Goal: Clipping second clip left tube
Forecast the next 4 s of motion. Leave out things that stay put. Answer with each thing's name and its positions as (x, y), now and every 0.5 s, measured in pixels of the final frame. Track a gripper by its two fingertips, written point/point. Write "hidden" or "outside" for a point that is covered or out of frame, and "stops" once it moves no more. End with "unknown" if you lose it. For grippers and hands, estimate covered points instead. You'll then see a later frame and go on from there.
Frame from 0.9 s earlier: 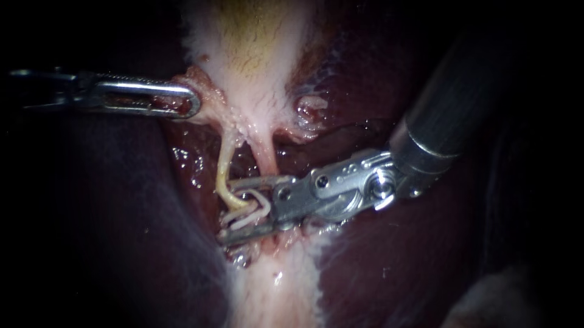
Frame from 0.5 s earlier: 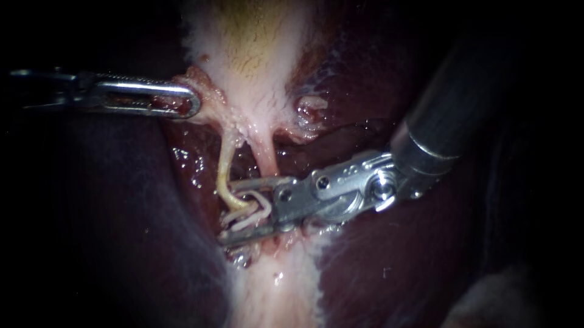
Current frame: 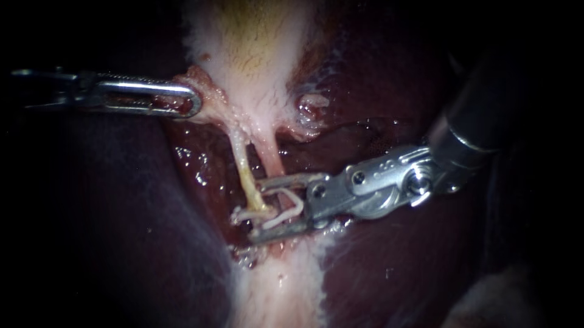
white surgical clip: (281, 207) (288, 202) (287, 194) (269, 191) (257, 207) (247, 228) (243, 232) stops
yellowish tube: (247, 179) (249, 180) (250, 180) (249, 180) (248, 181) (241, 189) stops
closed white surgical clip: (253, 216) (255, 216) (255, 216) (253, 217) (251, 218) (239, 226) hidden hidden hidden
right gripper: (257, 185)/(250, 238) (263, 182)/(257, 233) (262, 175)/(256, 223) (249, 173)/(238, 218) (234, 192)/(228, 235) (218, 211)/(213, 256) (214, 220)/(210, 256) (213, 225)/(211, 250) (212, 231)/(212, 244)

